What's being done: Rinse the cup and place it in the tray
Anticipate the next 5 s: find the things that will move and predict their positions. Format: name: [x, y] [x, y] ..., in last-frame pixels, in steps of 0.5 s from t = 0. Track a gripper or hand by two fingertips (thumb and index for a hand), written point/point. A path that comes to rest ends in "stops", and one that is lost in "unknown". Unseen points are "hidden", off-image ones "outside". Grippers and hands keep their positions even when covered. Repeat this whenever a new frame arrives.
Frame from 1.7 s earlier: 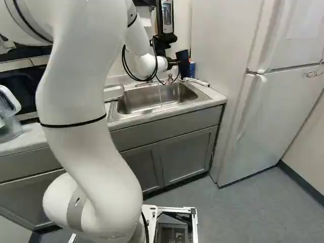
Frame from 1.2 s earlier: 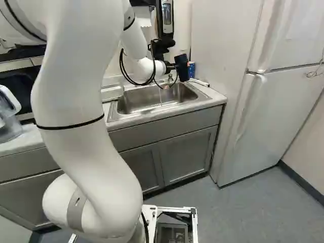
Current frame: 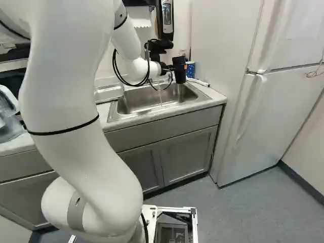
dark cup: [180, 70] [177, 69] [175, 68] [173, 66] [174, 66] [174, 65] [174, 64] [173, 64] [172, 64] [172, 66] [173, 69]
robot gripper: [184, 69]/[177, 66] [181, 68]/[174, 65] [179, 67]/[172, 64] [178, 66]/[170, 63] [179, 65]/[170, 63] [180, 64]/[170, 62] [180, 63]/[169, 61] [179, 63]/[167, 62] [179, 63]/[166, 63] [179, 65]/[166, 65] [180, 68]/[166, 67]

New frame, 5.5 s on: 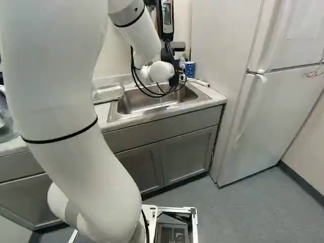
dark cup: [174, 72] [175, 74] [176, 74] [177, 74] [177, 75] [175, 80] [171, 82] [166, 82] [162, 82] stops
robot gripper: [180, 70]/[167, 70] [182, 71]/[169, 71] [183, 71]/[170, 71] [183, 72]/[170, 72] [183, 73]/[170, 73] [182, 78]/[169, 78] [177, 80]/[164, 80] [173, 80]/[159, 80] [168, 80]/[155, 80] stops

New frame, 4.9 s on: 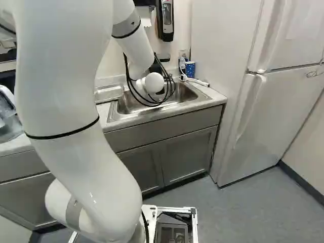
silver game controller: hidden hidden hidden hidden hidden hidden hidden [318, 135] [306, 112] [306, 111] [310, 114]
human hand on the left: outside outside outside outside outside outside outside [320, 132]/[307, 141] [311, 109]/[286, 124] [313, 107]/[284, 123] [317, 111]/[288, 127]
human hand on the right: outside outside outside outside outside outside outside outside [309, 95]/[290, 101] [312, 98]/[292, 102] [316, 100]/[297, 105]

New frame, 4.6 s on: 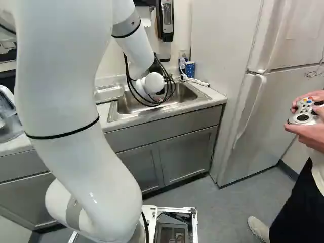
dark cup: [159, 82] [159, 82] [159, 82] [159, 82] [156, 83] [151, 87] [144, 88] [137, 86] [132, 82] [129, 79] [128, 79]
silver game controller: [306, 111] [310, 114] [315, 117] [316, 119] [315, 119] [313, 118] [309, 118] [308, 115] [310, 115] [313, 118] [318, 120]
robot gripper: [166, 80]/[153, 80] [166, 80]/[153, 80] [166, 80]/[153, 80] [166, 80]/[152, 80] [163, 81]/[150, 81] [158, 85]/[144, 85] [151, 86]/[138, 86] [144, 84]/[131, 84] [139, 80]/[126, 80] [136, 78]/[123, 78] [135, 78]/[122, 77]
human hand on the left: [313, 108]/[285, 124] [318, 112]/[289, 128] [323, 117]/[293, 131] [323, 119]/[295, 133] [323, 119]/[293, 133] [319, 119]/[287, 129] [294, 120]/[286, 137] [299, 116]/[287, 128] [302, 116]/[289, 127] [307, 117]/[293, 129] [312, 120]/[300, 131]
human hand on the right: [312, 98]/[293, 103] [317, 100]/[298, 105] [322, 101]/[303, 108] [323, 102]/[305, 108] [323, 102]/[304, 108] [322, 102]/[302, 108] [318, 105]/[299, 108] [317, 101]/[299, 105] [319, 101]/[302, 105] [322, 103]/[306, 106] [323, 104]/[310, 108]

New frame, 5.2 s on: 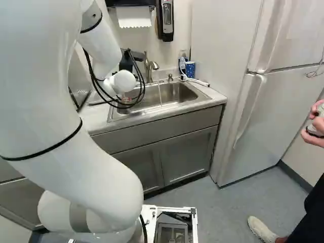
silver game controller: [320, 120] [320, 119] [320, 118] [317, 110] [311, 101] [307, 97] [307, 97] [309, 102] [313, 108] [319, 114] [322, 117]
robot gripper: [135, 78]/[121, 76] [133, 80]/[122, 74] [132, 81]/[122, 73] [130, 82]/[123, 71] [128, 83]/[123, 70] [125, 84]/[125, 70] [123, 83]/[126, 70] [121, 83]/[128, 70] [121, 83]/[128, 70] [123, 83]/[127, 70] [124, 84]/[125, 70]
human hand on the left: [314, 121]/[302, 131] [315, 118]/[303, 128] [317, 115]/[304, 126] [313, 107]/[301, 119] [305, 99]/[292, 110] [301, 95]/[288, 106] [302, 95]/[289, 106] [305, 99]/[292, 113] [309, 109]/[292, 119] [320, 118]/[302, 125] [323, 116]/[305, 125]
human hand on the right: [323, 104]/[312, 108] [323, 104]/[314, 106] [323, 104]/[316, 104] [322, 99]/[312, 100] [320, 94]/[302, 93] [315, 92]/[297, 91] [316, 95]/[295, 91] [318, 97]/[296, 94] [321, 89]/[298, 98] [323, 97]/[309, 101] [323, 99]/[315, 101]

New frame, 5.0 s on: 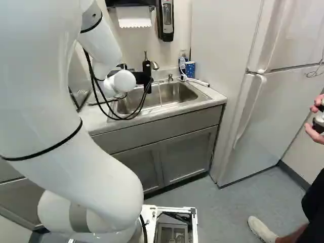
dark cup: [124, 77] [125, 77] [125, 77] [126, 77] [127, 78] [128, 78] [129, 78] [130, 77] [126, 77] [121, 77] [116, 81]
robot gripper: [125, 84]/[125, 70] [127, 83]/[124, 70] [129, 83]/[123, 71] [131, 81]/[122, 72] [133, 80]/[121, 73] [134, 79]/[121, 74] [136, 77]/[123, 75] [136, 76]/[123, 76] [132, 76]/[119, 76] [127, 76]/[114, 76] [123, 79]/[110, 80]
human hand on the left: [323, 116]/[306, 125] [322, 116]/[304, 124] [322, 117]/[303, 123] [321, 117]/[303, 123] [321, 118]/[302, 124] [320, 118]/[301, 124] [320, 118]/[301, 123] [320, 114]/[303, 120] [321, 114]/[305, 120] [320, 114]/[307, 122] [317, 116]/[307, 123]

